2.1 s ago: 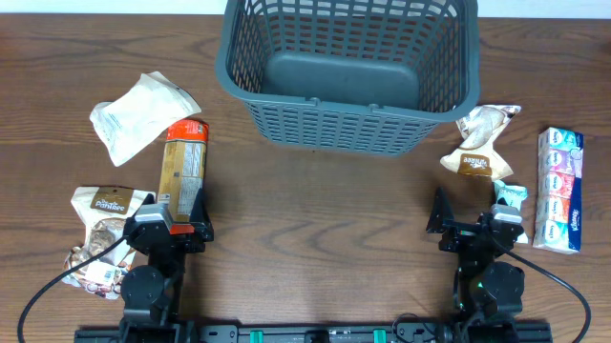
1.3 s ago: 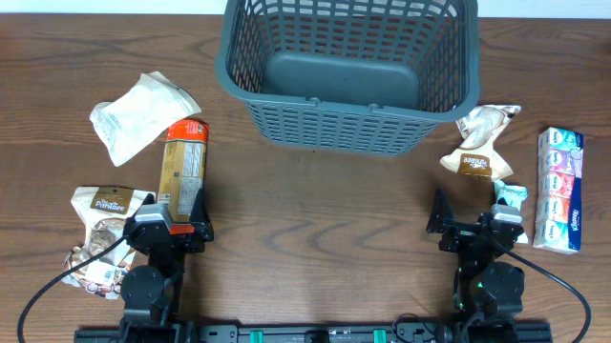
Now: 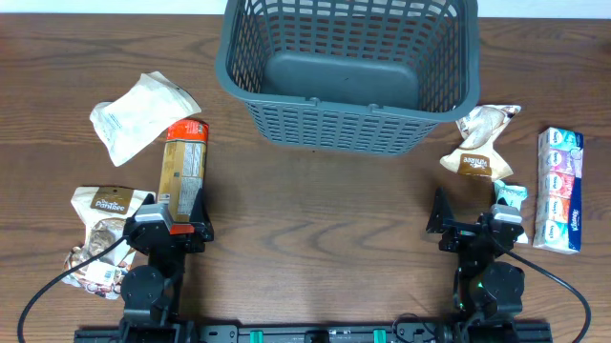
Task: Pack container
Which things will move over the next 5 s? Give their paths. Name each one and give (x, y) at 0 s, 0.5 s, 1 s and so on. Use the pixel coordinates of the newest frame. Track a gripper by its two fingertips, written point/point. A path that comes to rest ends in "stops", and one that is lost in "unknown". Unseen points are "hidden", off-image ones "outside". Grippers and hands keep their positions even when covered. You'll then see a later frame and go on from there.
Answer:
left gripper: (150, 194)/(200, 190) (150, 195)/(201, 190) (150, 195)/(201, 190) (141, 190)/(198, 185) (150, 164)/(207, 160) (158, 130)/(208, 126) (160, 111)/(210, 110) (166, 131)/(215, 134) (179, 125)/(228, 131) (196, 101)/(244, 110) (200, 74)/(247, 82)
right gripper: (440, 189)/(500, 198) (439, 189)/(500, 198) (435, 191)/(496, 199) (432, 190)/(494, 196) (438, 147)/(500, 154) (436, 67)/(492, 71) (424, 53)/(472, 50) (428, 70)/(474, 67) (433, 83)/(476, 80) (435, 93)/(478, 89) (443, 107)/(484, 103)

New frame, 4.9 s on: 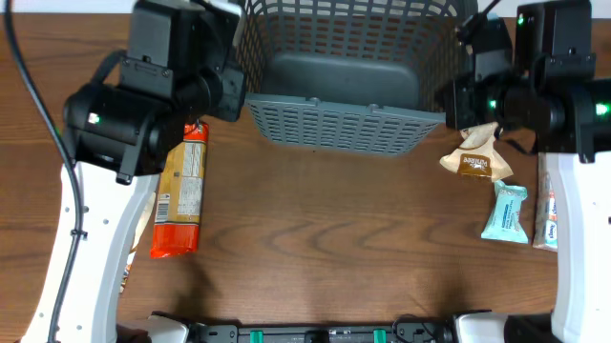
left gripper: (196, 76)/(243, 84) (218, 65)/(264, 74) (220, 69)/(266, 79) (223, 74)/(268, 85) (224, 77)/(269, 88) (224, 78)/(269, 89) (216, 87)/(261, 97) (195, 109)/(241, 115) (175, 131)/(220, 134) (161, 146)/(206, 146) (156, 148)/(201, 148)
right gripper: (438, 97)/(480, 93) (460, 145)/(501, 143) (447, 141)/(488, 140) (433, 137)/(474, 137) (424, 134)/(465, 134) (421, 131)/(462, 131) (433, 128)/(473, 129) (466, 123)/(506, 128) (499, 119)/(539, 127) (510, 114)/(550, 123) (489, 108)/(528, 116)

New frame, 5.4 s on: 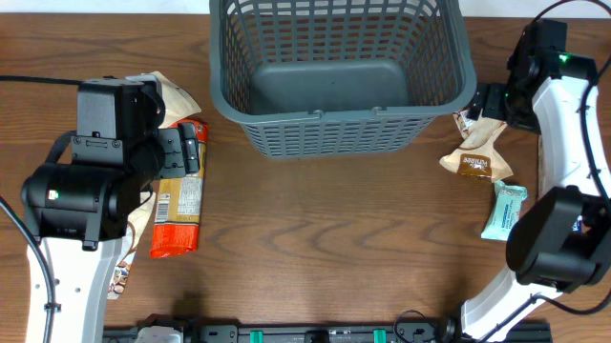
beige snack pouch with brown label: (480, 143) (480, 143) (475, 148) (477, 145) (488, 128) (517, 104) (514, 65) (395, 31) (345, 64) (343, 91) (343, 97)
right gripper: (473, 103)/(511, 111) (455, 127)/(496, 135) (453, 143)/(493, 152) (461, 142)/(489, 148) (476, 130)/(498, 135) (503, 112)/(527, 118) (503, 84)/(526, 83) (404, 46)/(416, 29) (349, 73)/(356, 54) (338, 92)/(347, 69) (419, 101)/(439, 89)

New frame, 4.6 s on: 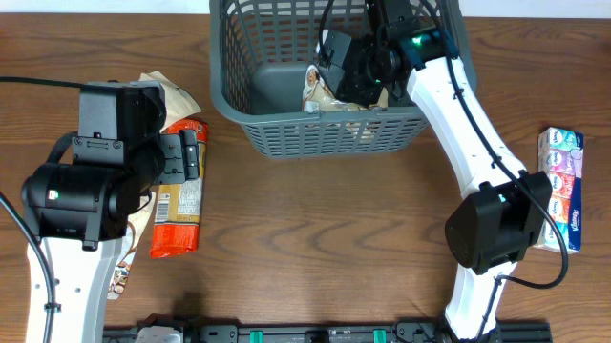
small teal wipes packet: hidden hidden (506, 212) (506, 212) (506, 212) (506, 212) (506, 212) (506, 212) (496, 208) (497, 193) (513, 123)
right gripper: (336, 94)/(347, 71) (440, 102)/(462, 93) (543, 110)/(577, 116) (530, 171)/(568, 186) (510, 177)/(549, 191) (489, 183)/(529, 195) (480, 183)/(521, 196) (473, 193)/(517, 208) (479, 200)/(506, 212) (487, 189)/(509, 198) (506, 126)/(526, 129)

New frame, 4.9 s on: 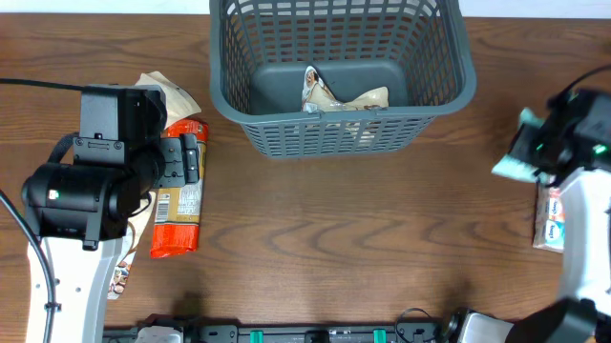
small teal wipes packet: (523, 146) (473, 32) (339, 59) (333, 101) (332, 139) stops
multicolour tissue multipack: (559, 190) (559, 190) (559, 190) (559, 190) (559, 190) (559, 190) (559, 190) (559, 190) (559, 188) (555, 167) (533, 94)
right gripper: (513, 145)/(535, 153) (477, 52)/(492, 33) (339, 69)/(347, 50) (331, 101)/(339, 81) (355, 78)/(361, 36) (573, 112)/(607, 124) (553, 148)/(591, 162) (543, 169)/(584, 185) (536, 180)/(581, 194) (539, 168)/(572, 177) (516, 100)/(551, 95)

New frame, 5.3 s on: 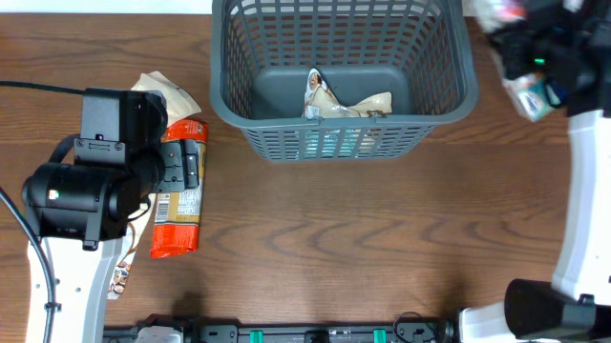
multicolour tissue multipack: (520, 50) (358, 40) (342, 73) (339, 90) (337, 83) stops
left gripper: (153, 164)/(198, 164) (153, 164)/(198, 164) (153, 164)/(198, 164) (154, 165)/(200, 165) (150, 158)/(196, 158) (137, 147)/(181, 147) (144, 152)/(186, 152) (158, 156)/(200, 158) (162, 162)/(208, 164) (164, 170)/(205, 172) (170, 170)/(198, 171)
right gripper: (503, 59)/(539, 46) (361, 63)/(365, 21) (347, 87)/(351, 48) (355, 83)/(355, 42) (470, 62)/(485, 41) (532, 92)/(571, 98) (491, 131)/(531, 140) (479, 144)/(519, 154) stops

